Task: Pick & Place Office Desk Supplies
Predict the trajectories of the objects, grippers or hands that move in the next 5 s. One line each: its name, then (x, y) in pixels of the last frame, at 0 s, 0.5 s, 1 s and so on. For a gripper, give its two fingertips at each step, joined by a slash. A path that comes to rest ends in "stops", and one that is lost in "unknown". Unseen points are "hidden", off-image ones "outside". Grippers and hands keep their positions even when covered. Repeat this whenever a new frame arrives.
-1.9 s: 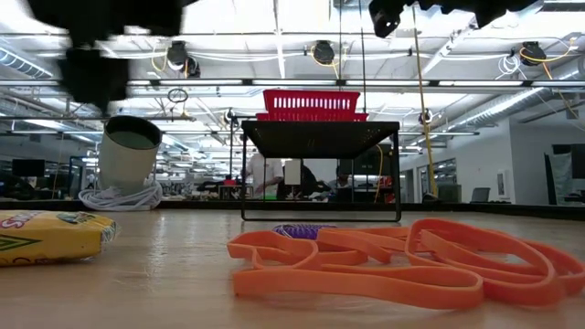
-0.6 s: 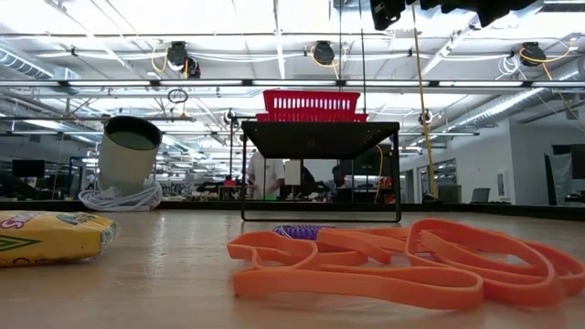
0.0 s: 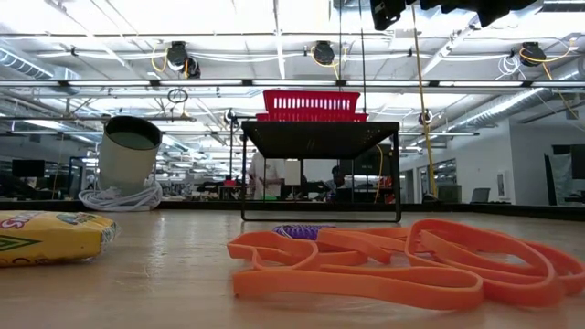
yellow Crayola crayon pack: hidden (71, 186) (201, 139) (295, 66) (313, 34) (314, 23) stops
yellow Crayola crayon pack: (44, 238) (77, 242) (84, 243) stops
robot's left gripper: outside outside (200, 144)/(205, 142) (294, 93)/(299, 87) (316, 52)/(321, 44) (319, 44)/(324, 35) stops
robot's right gripper: outside outside outside/(365, 1) (361, 51)/(353, 68) (345, 43)/(334, 67) (308, 29)/(301, 57) (309, 29)/(298, 57) (291, 34)/(284, 57) (290, 33)/(285, 53) (290, 26)/(284, 48) (293, 17)/(285, 41)

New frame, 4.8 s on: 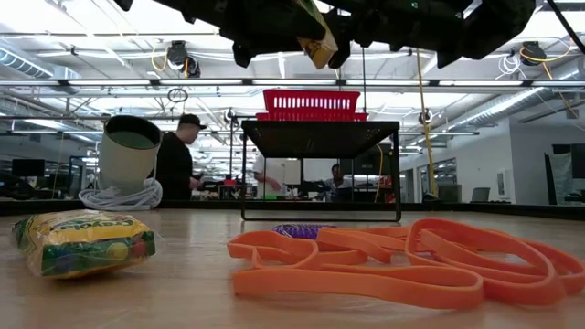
yellow Crayola crayon pack: (313, 27) (313, 27) (313, 27) (312, 26) (322, 7) hidden hidden hidden hidden hidden hidden
robot's left gripper: (320, 42)/(323, 32) (319, 43)/(323, 33) (319, 43)/(323, 32) (312, 36)/(320, 25) (307, 29)/outside (305, 41)/(323, 14) (305, 48)/(324, 24) (305, 50)/(323, 25) (301, 58)/(320, 35) (302, 62)/(321, 39) (301, 63)/(320, 40)
robot's right gripper: (293, 12)/(285, 37) (295, 27)/(285, 50) (293, 26)/(287, 42) (291, 30)/(288, 37) outside/(303, 6) (327, 55)/(330, 57) (334, 113)/(337, 115) (330, 111)/(338, 115) (333, 87)/(339, 94) (354, 97)/(357, 100) (353, 121)/(353, 121)

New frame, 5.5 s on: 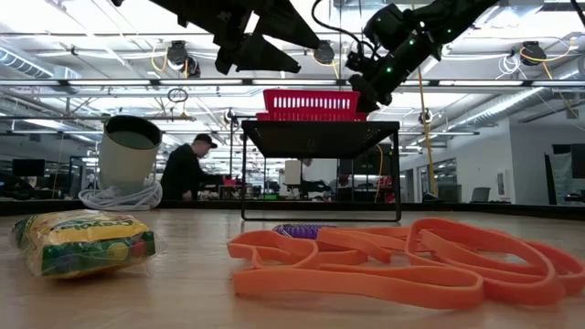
yellow Crayola crayon pack: (84, 243) (84, 243) (84, 243) (87, 247) (146, 243) (211, 229) (187, 229) stops
orange rubber band: (289, 251) (289, 251) (289, 251) (289, 251) (303, 243) (315, 237) (300, 248) stops
robot's left gripper: (299, 66)/(319, 44) (296, 82)/(308, 61) (244, 113)/(204, 89) (183, 153)/(92, 136) (155, 249)/(33, 267) (227, 201)/(208, 217) (207, 192)/(161, 194) (234, 176)/(211, 180) (307, 163)/(309, 161) (311, 222)/(316, 229) (288, 250)/(288, 254)
robot's right gripper: (342, 130)/(342, 130) (346, 81)/(346, 81) (360, 53)/(360, 53) (361, 60)/(361, 60) stops

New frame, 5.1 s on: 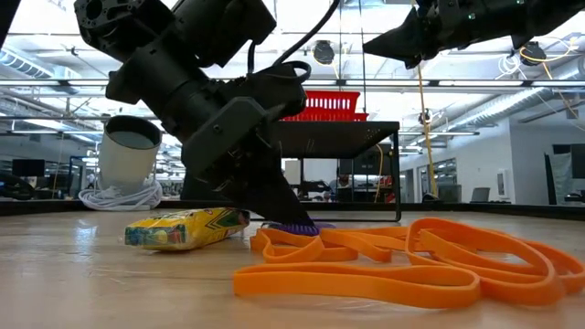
yellow Crayola crayon pack: (187, 229) (190, 230) (193, 230) (193, 230) (193, 230) (193, 230) (193, 230) (193, 230) (211, 231) (240, 231) (242, 234)
purple spiral hair tie: (301, 229) (292, 154) (284, 78) (285, 59) (279, 90) hidden hidden hidden hidden hidden hidden
robot's left gripper: (288, 252)/(288, 254) (301, 150)/(301, 150) (280, 77)/(280, 77) (279, 56)/(280, 55) (272, 88)/(274, 87) (268, 93)/(277, 90) (285, 52)/(288, 36) (225, 99)/(202, 77) (234, 213)/(212, 220) (254, 209)/(256, 210) (256, 207)/(250, 192)
robot's right gripper: (362, 63)/(362, 63) (370, 44)/(370, 45) (403, 43)/(403, 43) (408, 60)/(407, 60) stops

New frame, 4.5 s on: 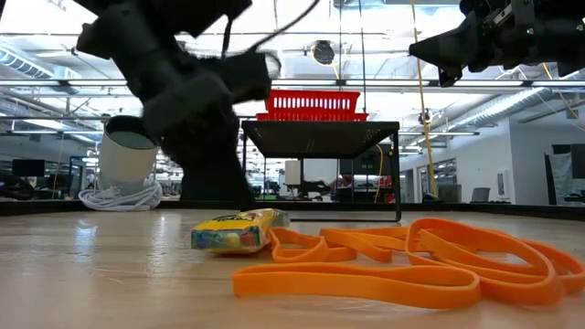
yellow Crayola crayon pack: (240, 231) (242, 234) (243, 237) (210, 232) (178, 227) (154, 222) (157, 222) stops
robot's left gripper: (254, 209)/(256, 210) (256, 207)/(250, 192) (263, 176)/(244, 142) (239, 228)/(225, 201) (171, 168)/(169, 155) (134, 175)/(96, 171) (181, 234)/(141, 238) (211, 174)/(202, 164) (178, 181)/(199, 162) (151, 204)/(187, 185) (138, 246)/(172, 237)

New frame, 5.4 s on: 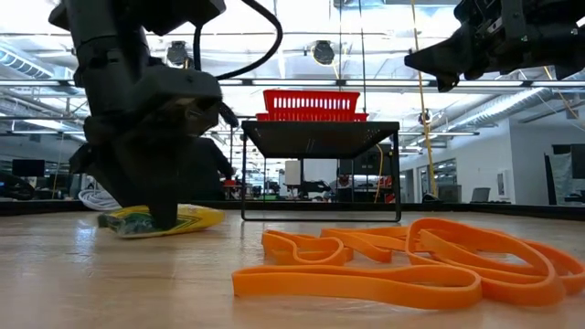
yellow Crayola crayon pack: (161, 221) (275, 104) (300, 68) (324, 31) (333, 16) (334, 12) (340, 26) (343, 73) (344, 96) (344, 101) hidden
robot's left gripper: (149, 242)/(164, 239) (273, 117)/(278, 107) (335, 34)/(340, 22) (336, 30)/(341, 19) (335, 34)/(341, 21) (333, 17)/outside outside (314, 16)/outside (312, 22)/outside (311, 23)/outside (310, 27)/outside
robot's right gripper: (402, 75)/(402, 75) (403, 58)/(402, 58) (398, 19)/(384, 36) (333, 12)/(321, 42) (327, 26)/(321, 42) (326, 20)/(324, 28) (340, 26)/(341, 30) (335, 89)/(337, 90) (340, 104)/(343, 104) (339, 108)/(344, 107) (337, 107)/(345, 107)

